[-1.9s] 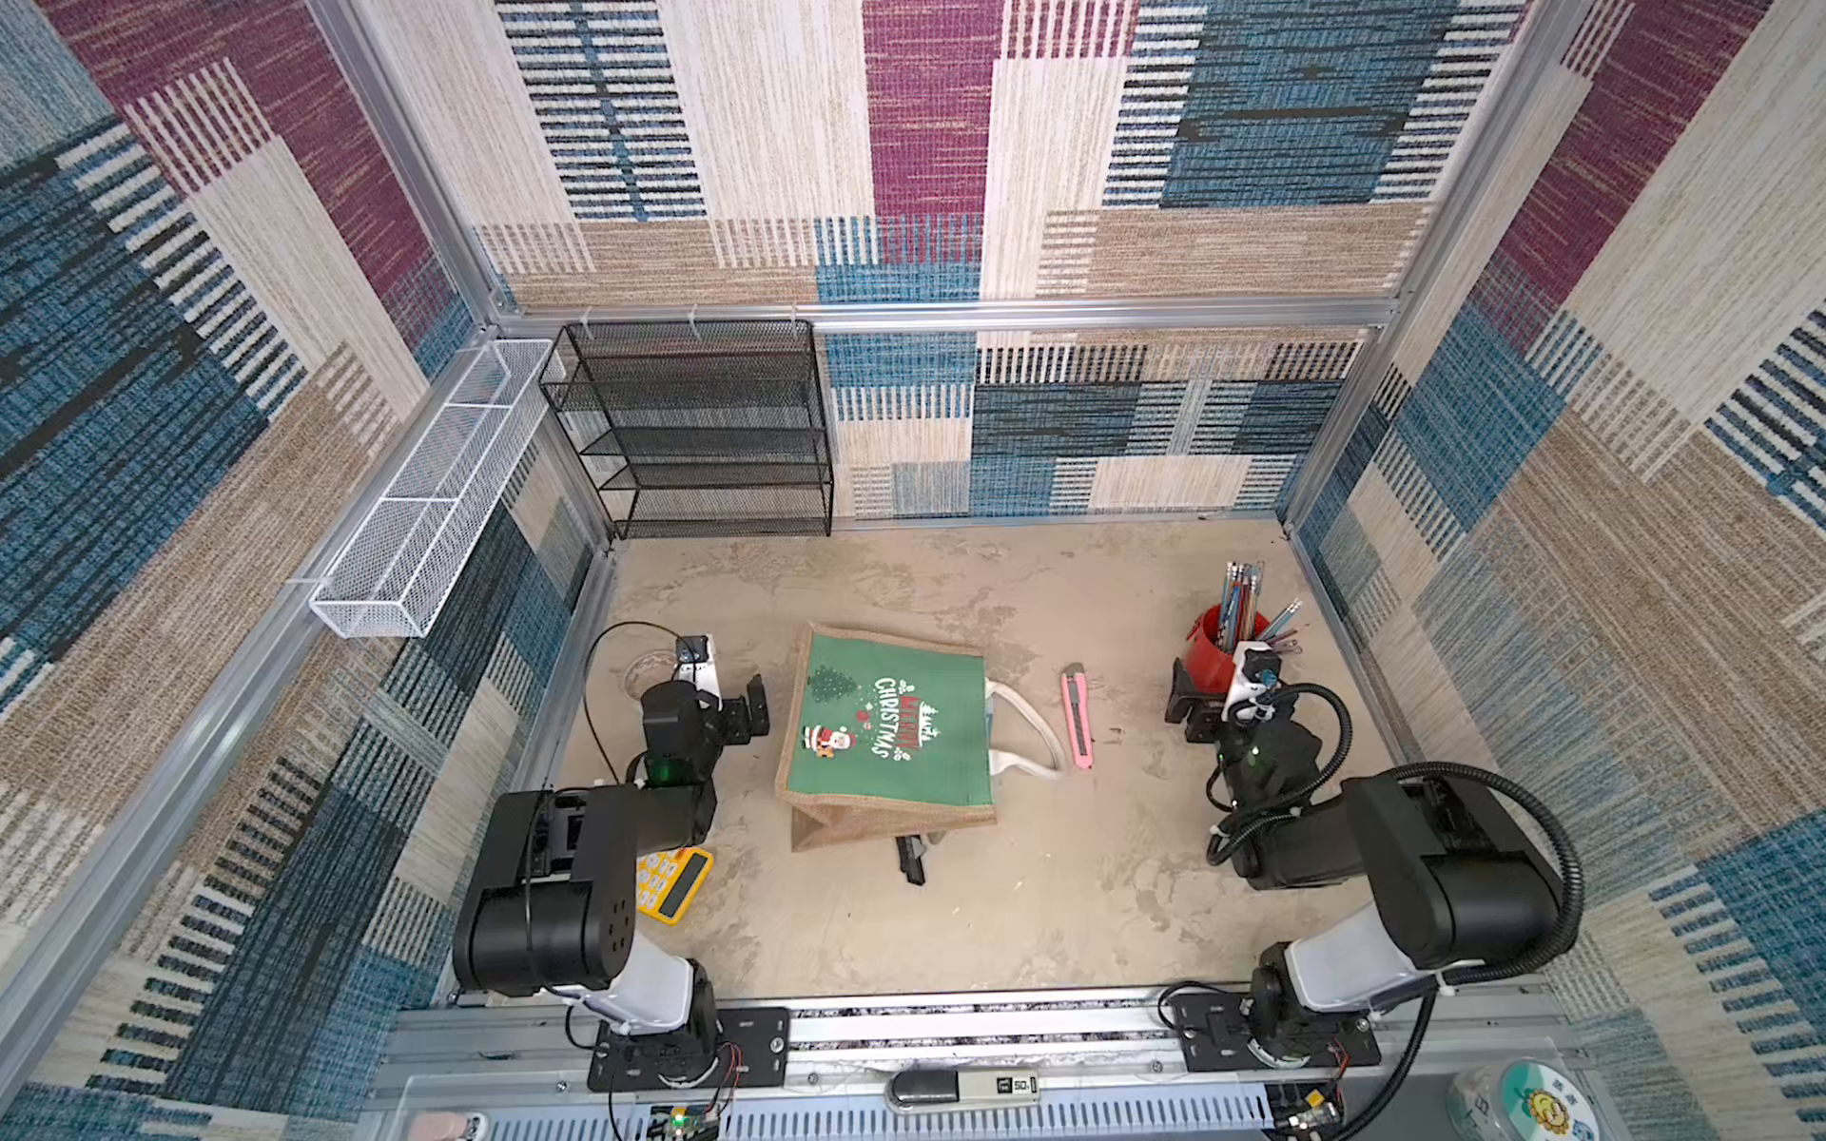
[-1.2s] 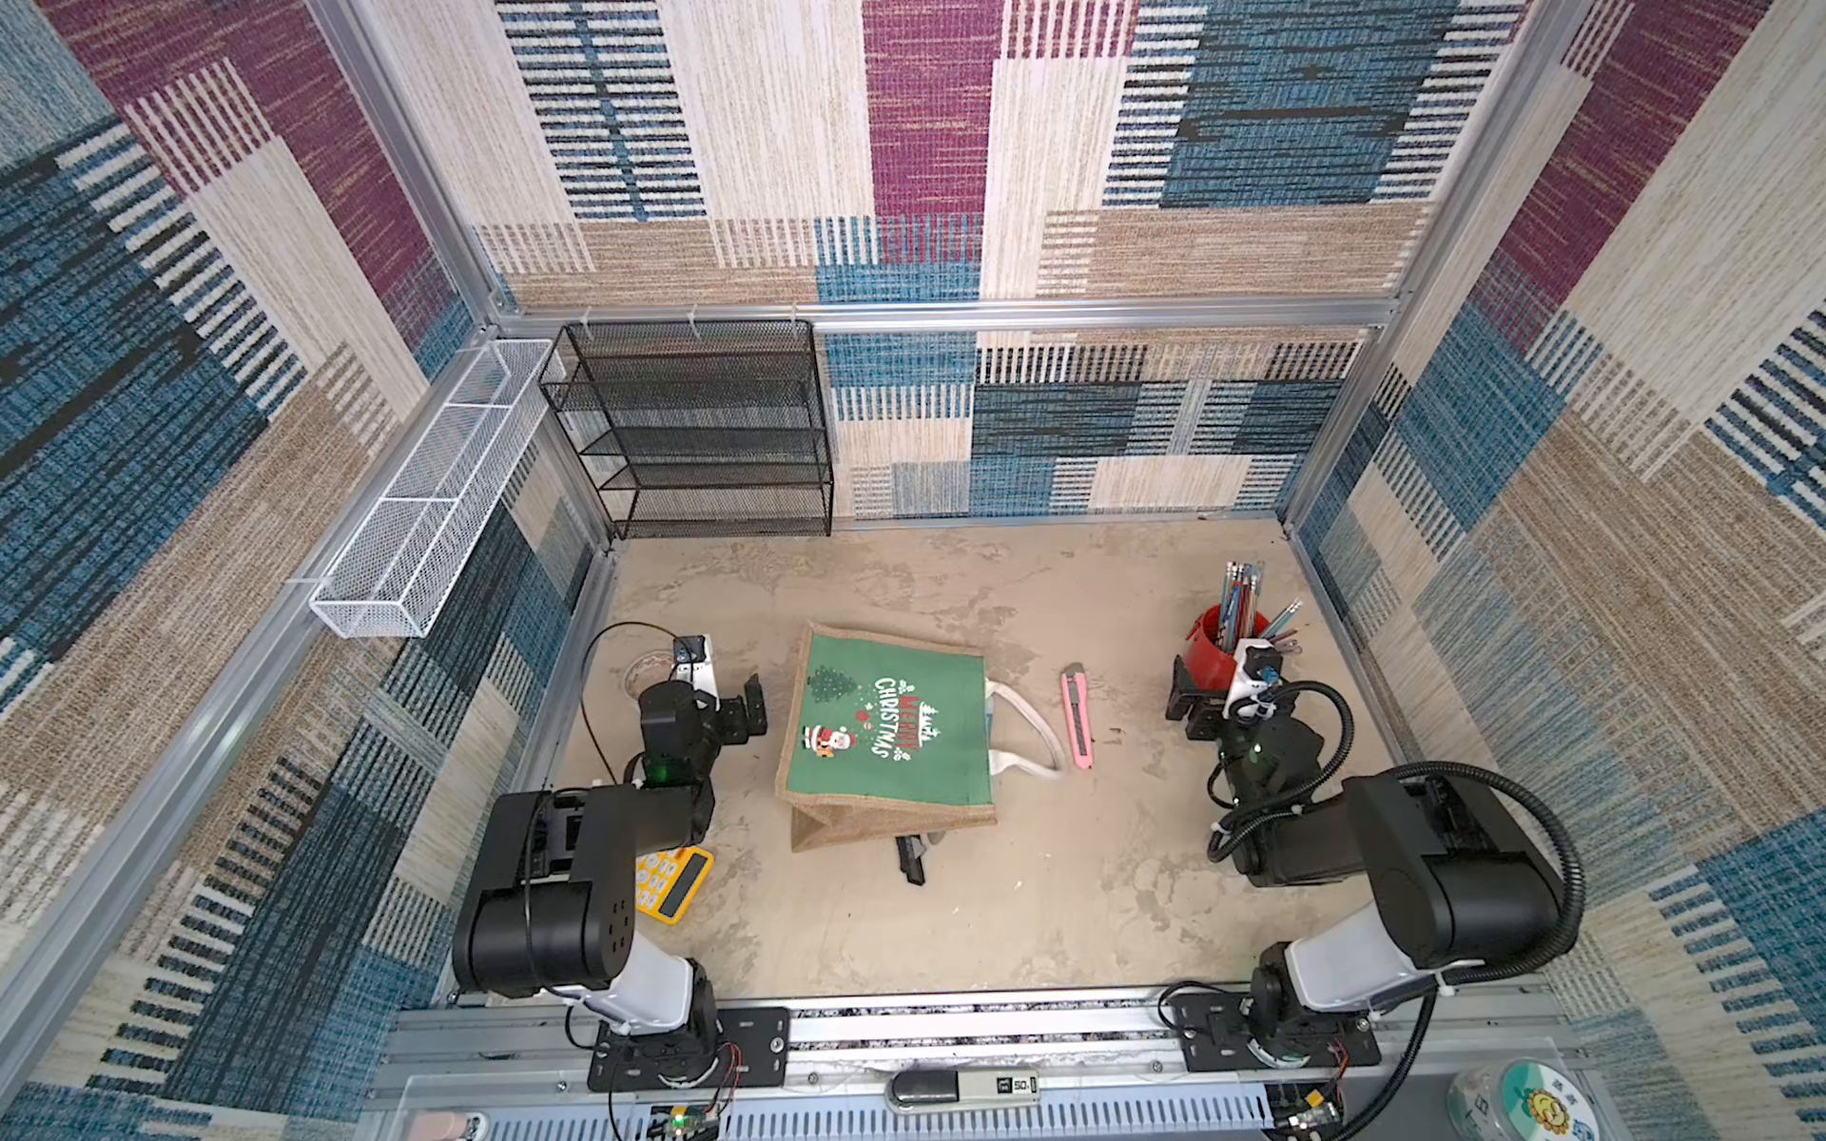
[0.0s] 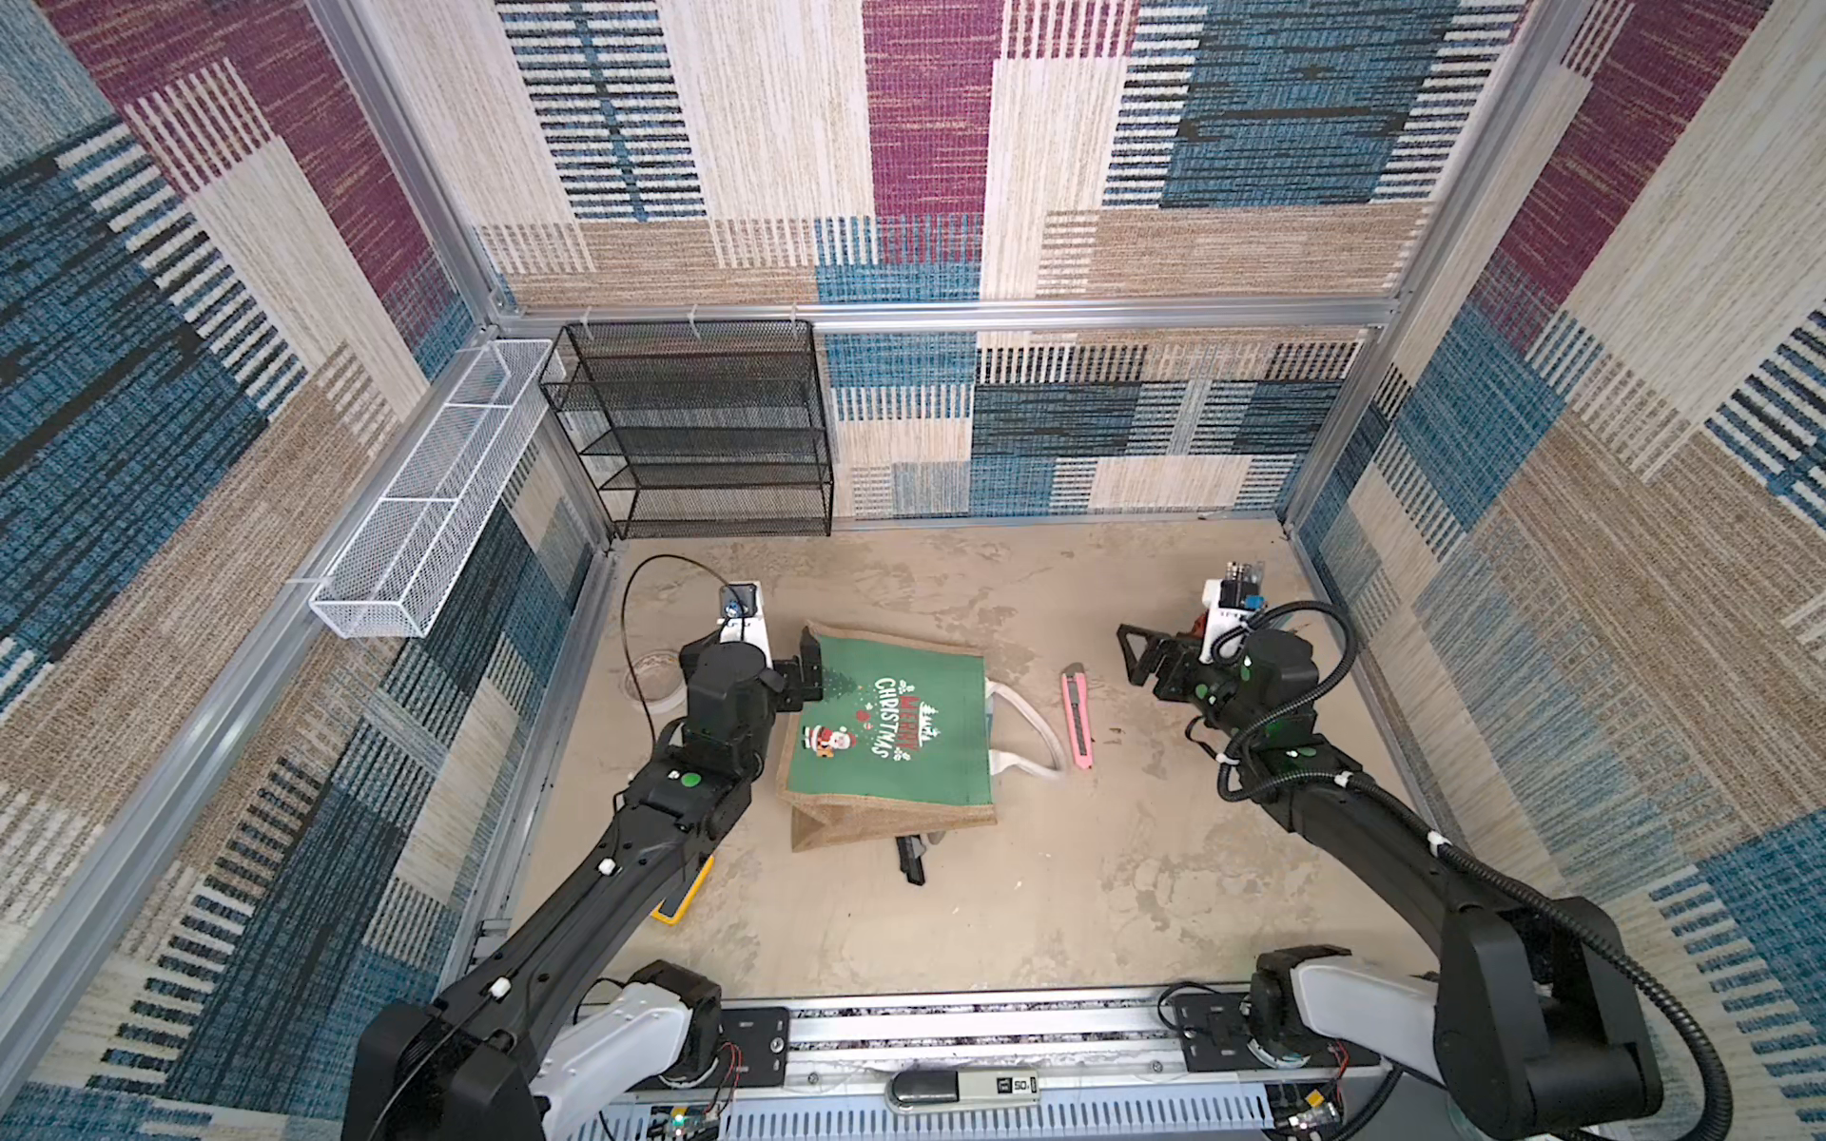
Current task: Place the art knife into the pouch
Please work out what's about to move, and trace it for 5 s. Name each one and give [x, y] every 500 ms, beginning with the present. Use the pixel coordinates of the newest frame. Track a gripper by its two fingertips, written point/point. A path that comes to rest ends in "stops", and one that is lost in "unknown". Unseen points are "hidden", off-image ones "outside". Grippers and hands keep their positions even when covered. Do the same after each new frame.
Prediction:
robot's left gripper: [721, 634]/[805, 632] [762, 649]/[844, 658] [773, 654]/[854, 666] [776, 659]/[857, 672] [777, 662]/[857, 675] [777, 663]/[858, 677] [796, 649]/[876, 663] [832, 627]/[907, 638] [883, 625]/[930, 624] [881, 635]/[930, 636] [887, 638]/[915, 641]
robot's right gripper: [1122, 629]/[1175, 638] [1066, 752]/[1096, 764] [1055, 774]/[1078, 792] [1054, 761]/[1070, 787] [1041, 766]/[1050, 787] [1038, 729]/[1039, 729] [1015, 645]/[1017, 646] [986, 594]/[987, 595] [981, 603]/[983, 603] stops

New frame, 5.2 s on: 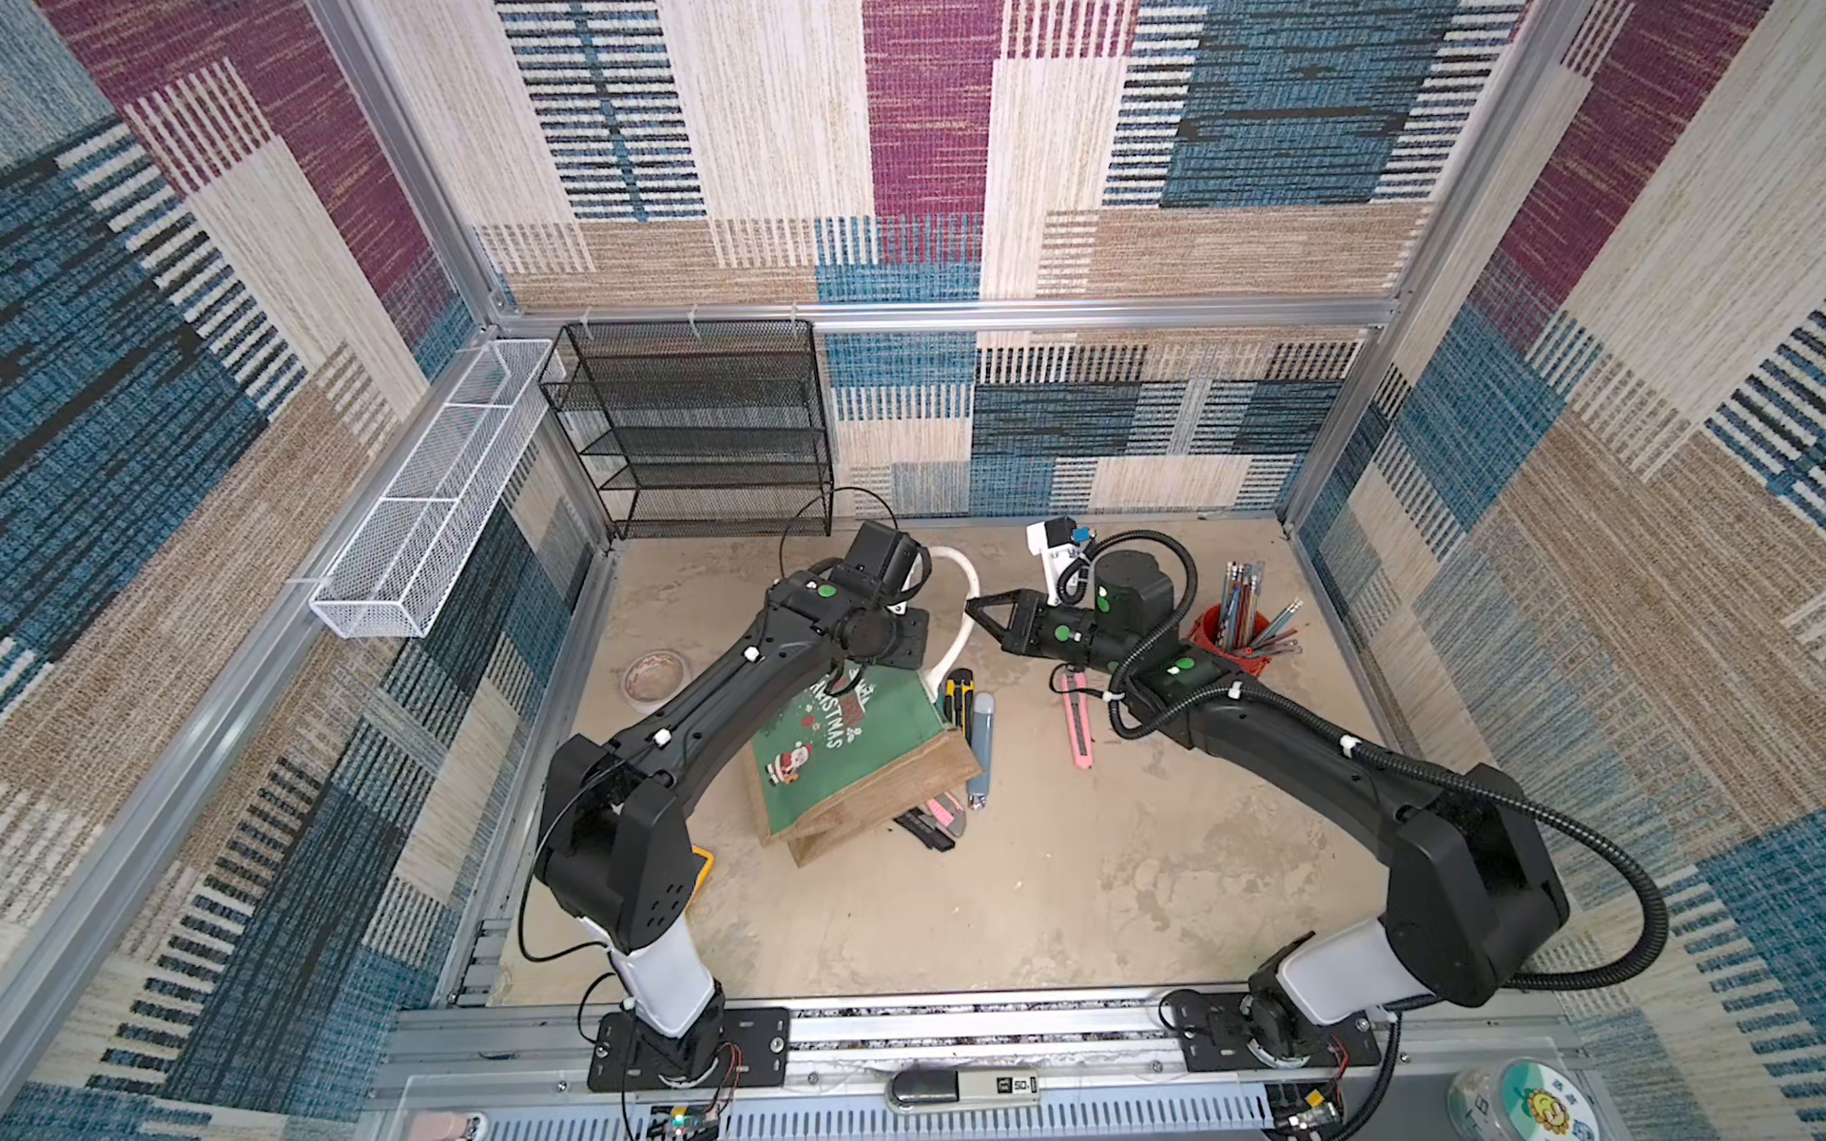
green Christmas jute bag: [864, 730] [856, 733] [853, 733] [849, 729] [853, 712] [863, 692] [860, 686] [867, 654] [862, 623] [842, 623] [836, 631]
robot's left gripper: [886, 639]/[919, 644] [899, 636]/[908, 638] [893, 631]/[896, 632] [886, 626]/[889, 627] [849, 586]/[852, 586] [833, 582]/[836, 582] [836, 574]/[839, 574] [838, 575]/[841, 575] [756, 583]/[838, 584] [730, 591]/[813, 593] [759, 620]/[794, 622]
robot's right gripper: [966, 606]/[968, 607] [962, 606]/[963, 607] [959, 609]/[960, 609] [950, 620]/[976, 626] [954, 626]/[995, 631] [953, 642]/[981, 646] [939, 669]/[964, 677] [939, 635]/[940, 636] [921, 587]/[922, 587] [902, 589]/[904, 589] [886, 585]/[887, 585]

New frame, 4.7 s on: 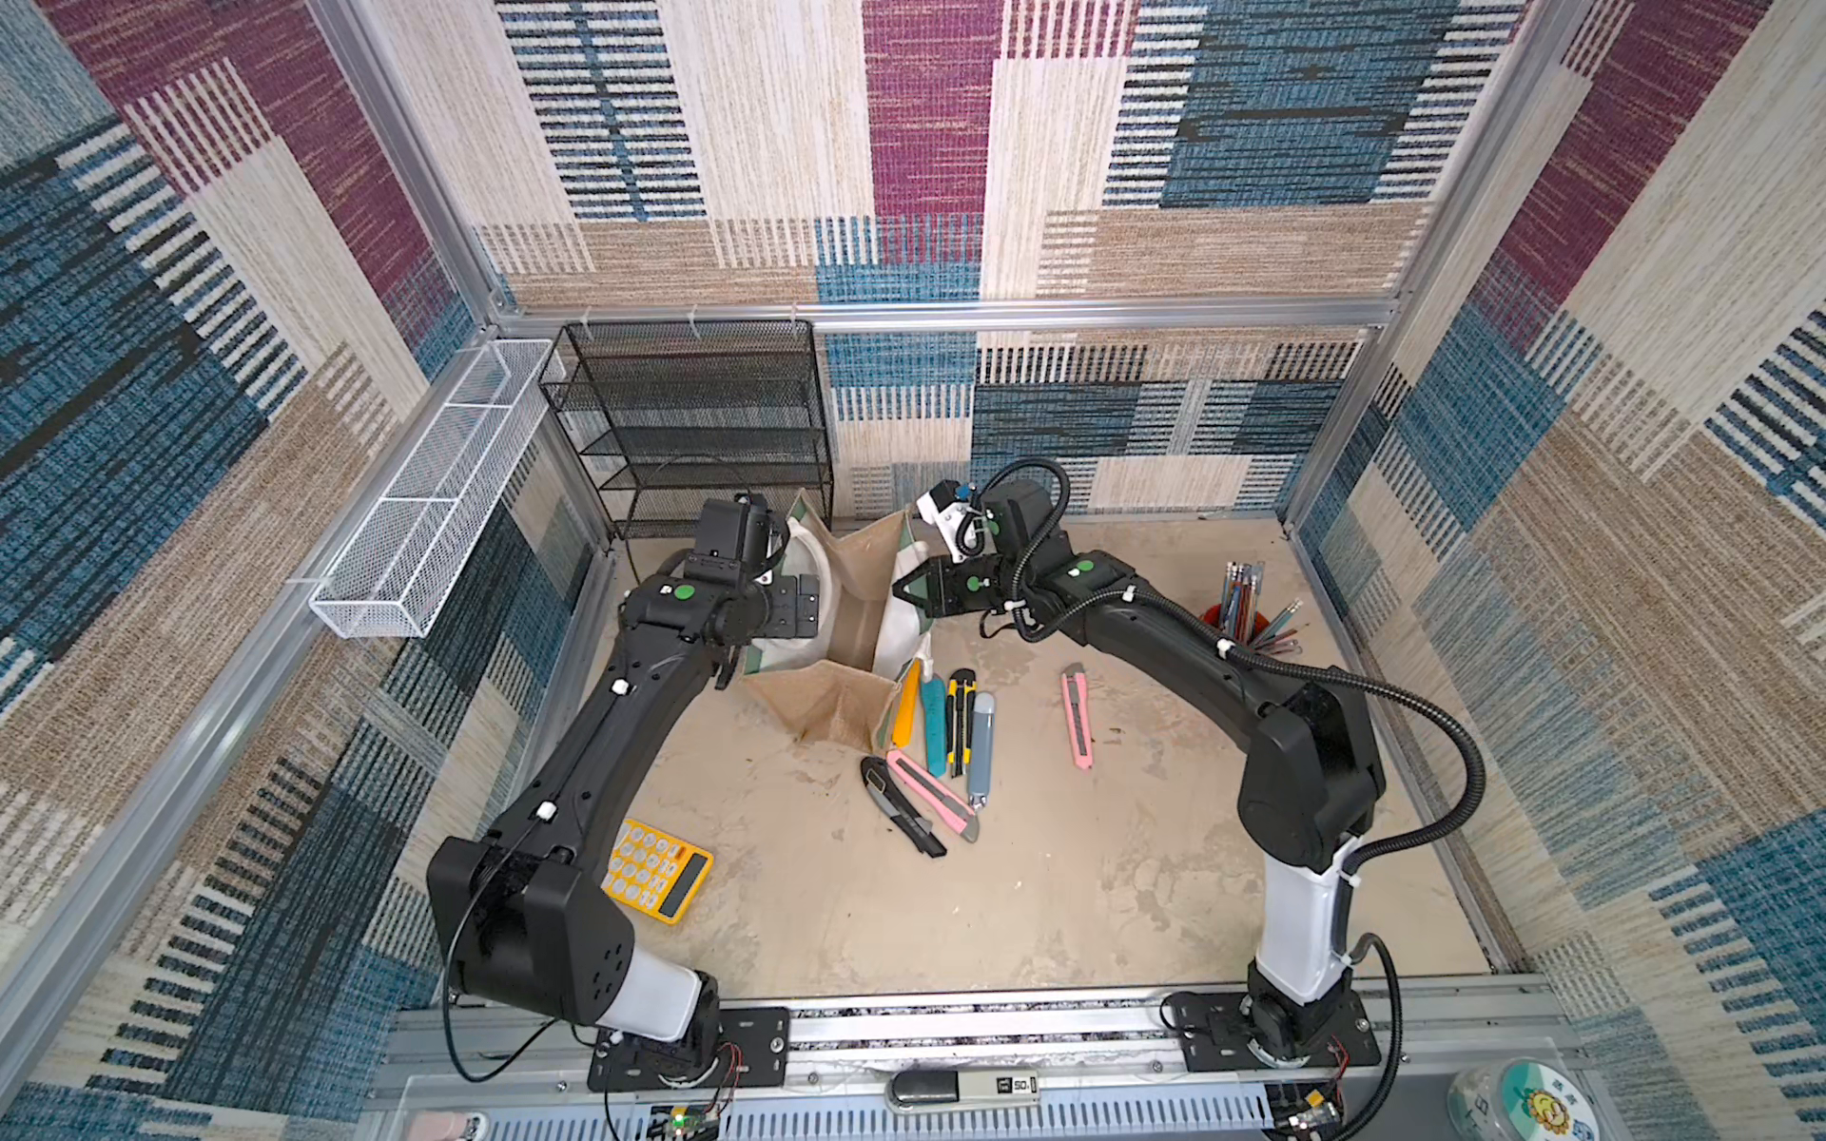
robot's left gripper: [728, 600]/[808, 603] [764, 618]/[781, 619] [735, 608]/[750, 608] [749, 611]/[762, 612] [758, 613]/[769, 613] [762, 614]/[772, 614] stops
robot's right gripper: [893, 589]/[894, 589] [889, 586]/[890, 586] [898, 586]/[907, 585] [905, 582]/[947, 575] [1010, 664]/[1039, 665] [1049, 659]/[1074, 663] [1067, 678]/[1092, 683] [1067, 690]/[1087, 693] [1069, 684]/[1088, 687] stops

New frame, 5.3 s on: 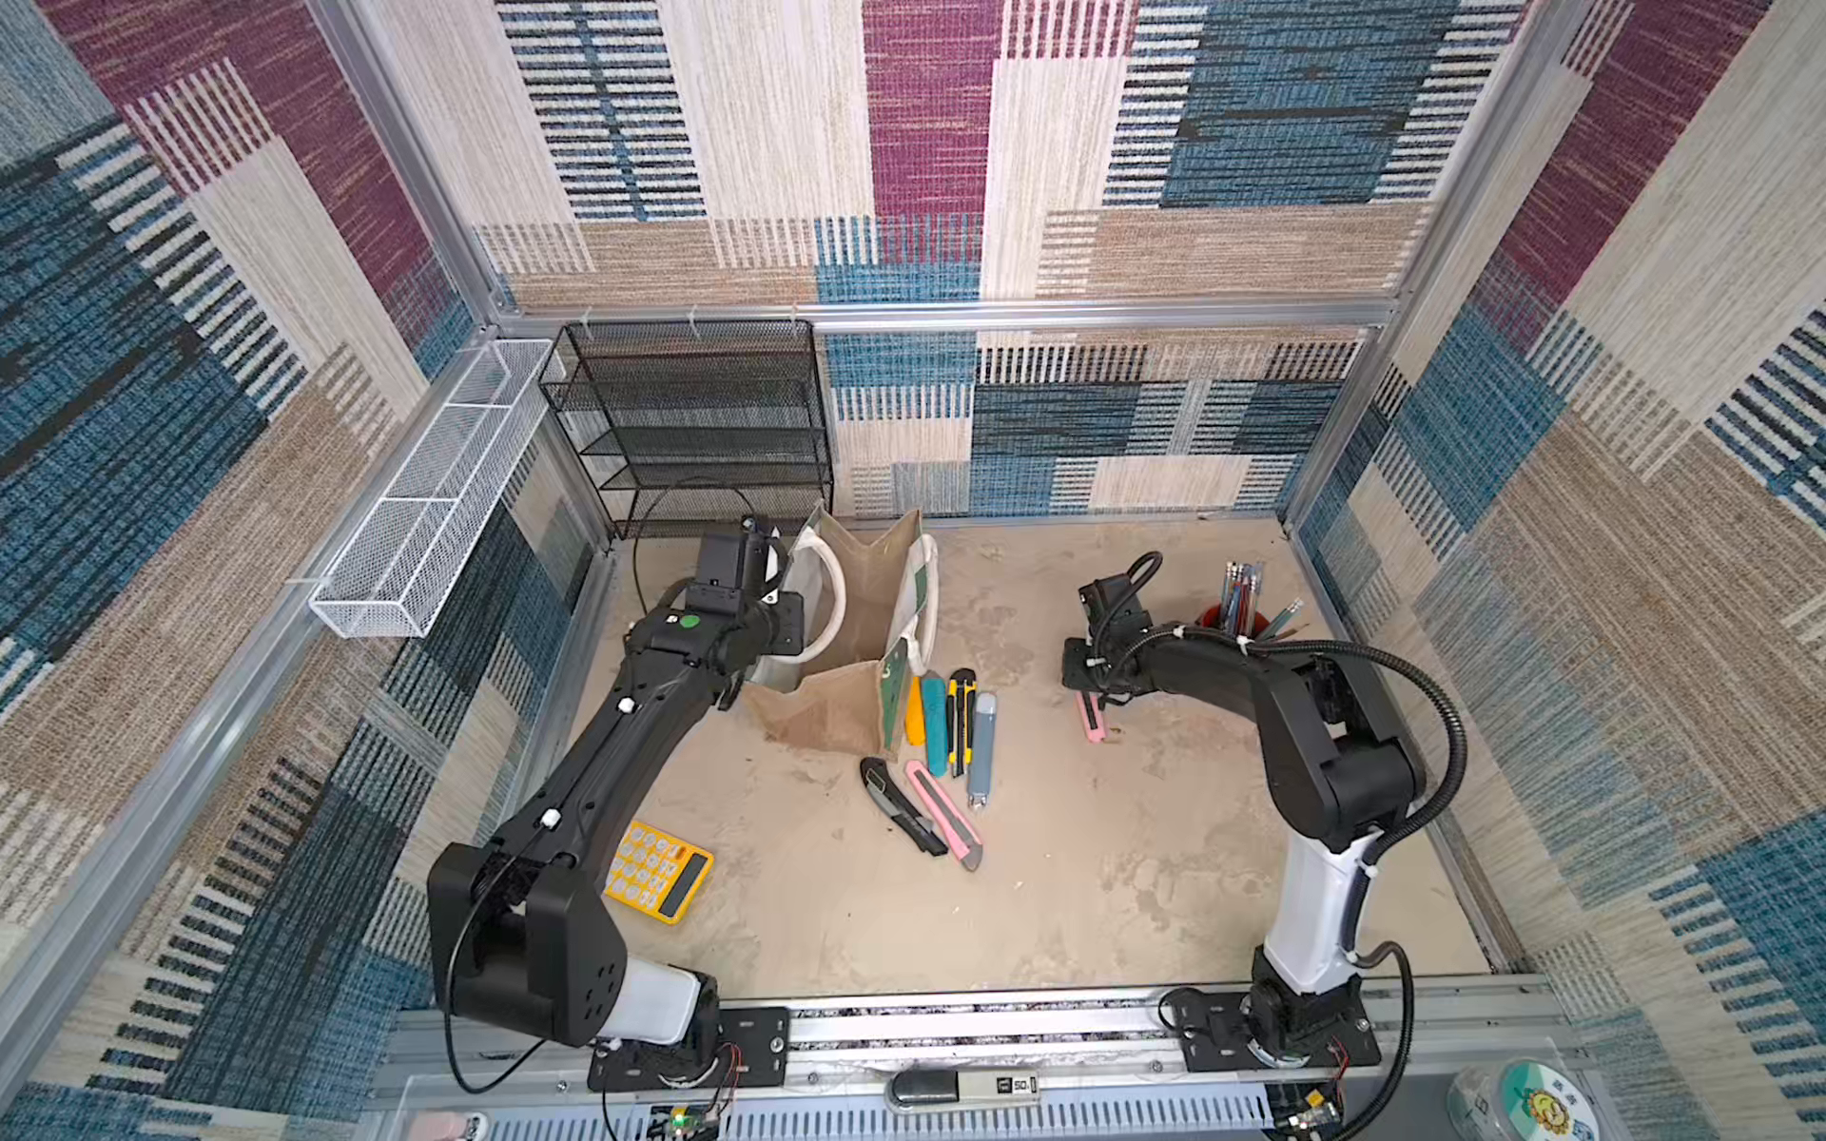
pink art knife: [1087, 693] [1084, 693] [1081, 689] [1061, 641] [966, 559] [887, 559] hidden hidden hidden hidden hidden
robot's left gripper: [775, 615]/[784, 615] [774, 614]/[784, 614] [774, 614]/[784, 614] [776, 613]/[786, 614] [782, 614]/[792, 614] [782, 612]/[792, 612] [783, 607]/[792, 607] [764, 596]/[773, 596] [712, 572]/[794, 569] [742, 598]/[828, 600] [757, 664]/[838, 673]
robot's right gripper: [1071, 675]/[1091, 677] [1067, 673]/[1086, 675] [1070, 680]/[1078, 681] [1055, 618]/[1062, 619] [936, 517]/[944, 517] [864, 527]/[871, 527] [845, 565]/[881, 558] [891, 562]/[934, 550] [975, 701]/[1004, 692] [977, 725]/[998, 722] [982, 729]/[999, 728]

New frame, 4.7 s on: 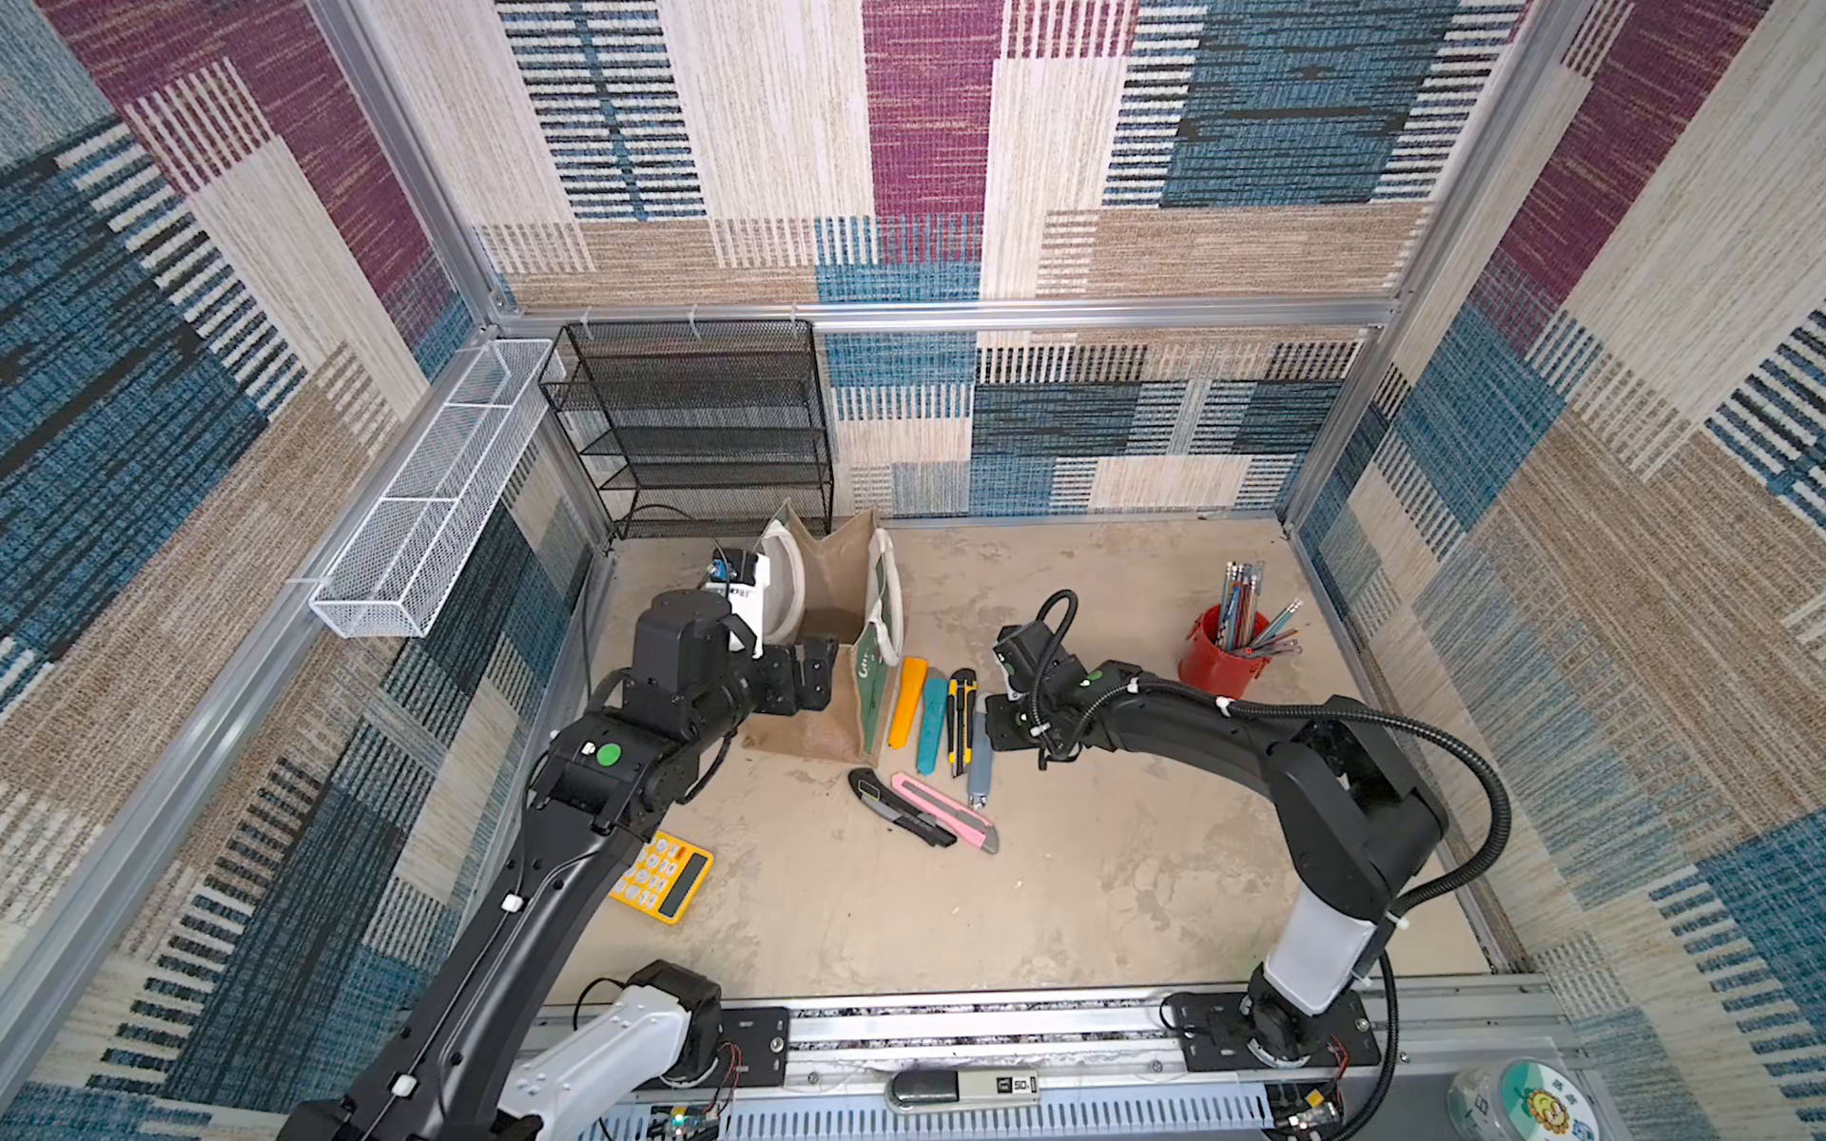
grey-blue art knife: [981, 747] [981, 747] [992, 752] [1007, 743] [1010, 700] [916, 547] [853, 557] hidden hidden hidden hidden
robot's left gripper: [752, 637]/[835, 642] [765, 669]/[845, 678] [771, 670]/[849, 681] [771, 671]/[849, 683] [758, 655]/[840, 670] [712, 640]/[795, 643] [706, 662]/[790, 665] [708, 662]/[791, 666] stops
robot's right gripper: [987, 728]/[1007, 726] [981, 726]/[997, 725] [982, 725]/[999, 725] [992, 716]/[1001, 716] [998, 671]/[1008, 671] [908, 498]/[917, 496] [825, 520]/[834, 518] [824, 504]/[869, 493] [949, 626]/[988, 616] [952, 725]/[969, 721] [875, 783]/[896, 771]

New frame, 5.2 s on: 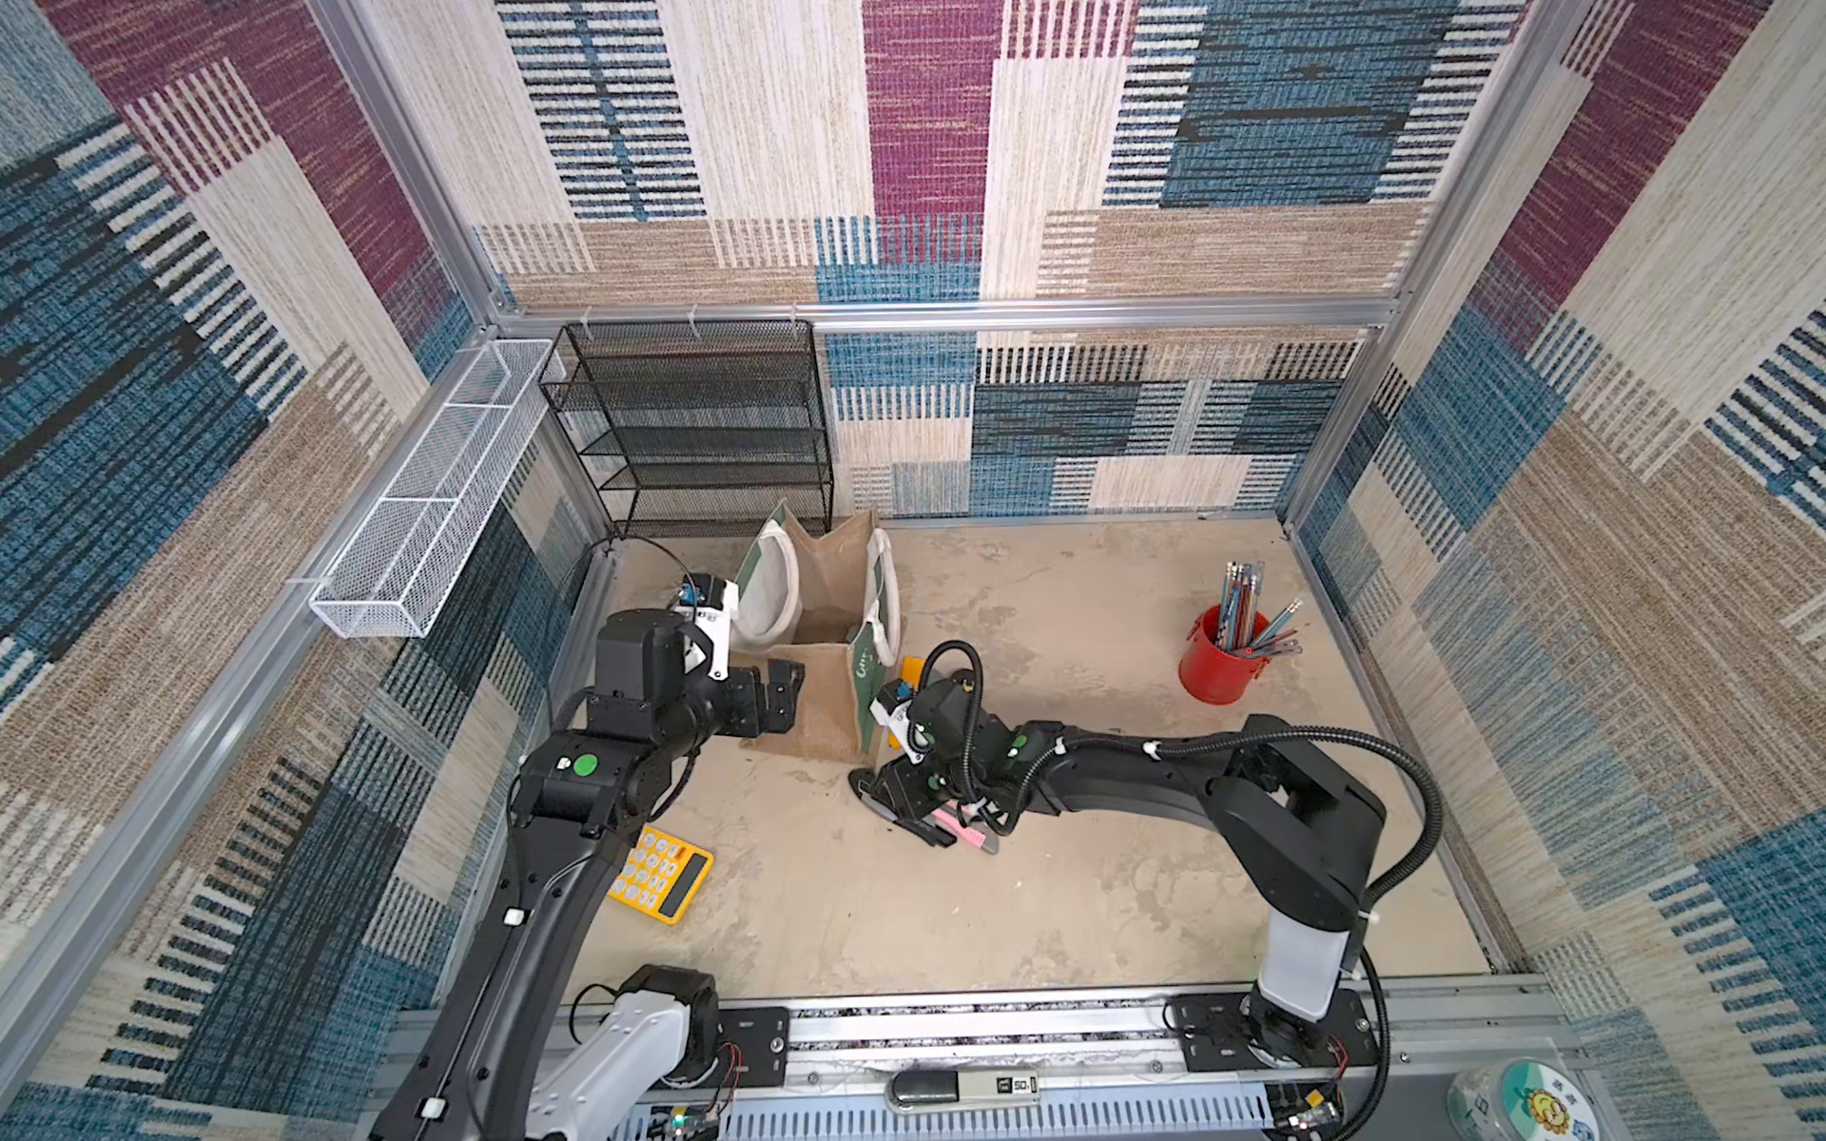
black art knife: [899, 807] [899, 808] [901, 813] [912, 810] [923, 792] [935, 752] [921, 677] [856, 565] [802, 542] hidden hidden
robot's right gripper: [871, 794]/[896, 779] [860, 804]/[885, 787] [867, 802]/[888, 788] [884, 804]/[902, 792] [900, 780]/[920, 771] [916, 723]/[937, 718] [927, 661]/[950, 657] [833, 535]/[856, 527] [766, 504]/[788, 494] [767, 508]/[821, 484] [870, 548]/[924, 528]

